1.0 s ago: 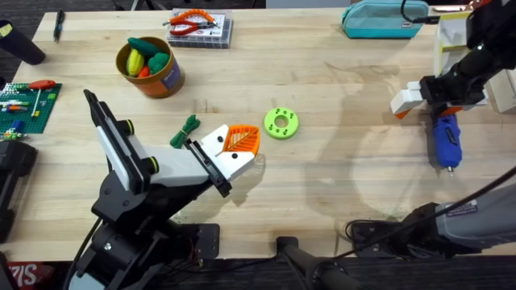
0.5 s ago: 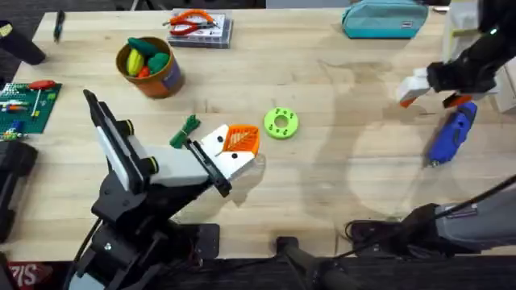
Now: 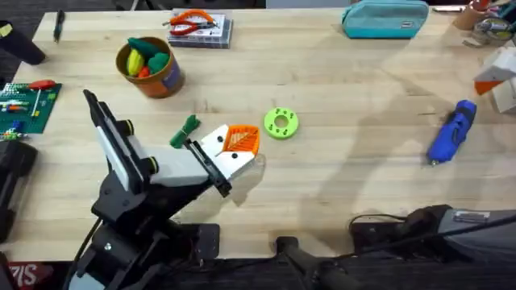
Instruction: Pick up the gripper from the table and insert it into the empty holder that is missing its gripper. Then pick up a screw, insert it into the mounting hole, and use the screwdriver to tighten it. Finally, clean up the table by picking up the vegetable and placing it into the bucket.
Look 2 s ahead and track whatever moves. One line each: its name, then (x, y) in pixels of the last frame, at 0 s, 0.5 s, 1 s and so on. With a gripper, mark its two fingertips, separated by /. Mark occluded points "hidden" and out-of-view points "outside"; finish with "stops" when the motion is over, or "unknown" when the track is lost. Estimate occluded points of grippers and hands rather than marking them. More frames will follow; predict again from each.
right gripper: (478, 93)/(514, 120) (461, 101)/(496, 128) (444, 109)/(477, 137) (435, 117)/(472, 138) (441, 122)/(467, 138)

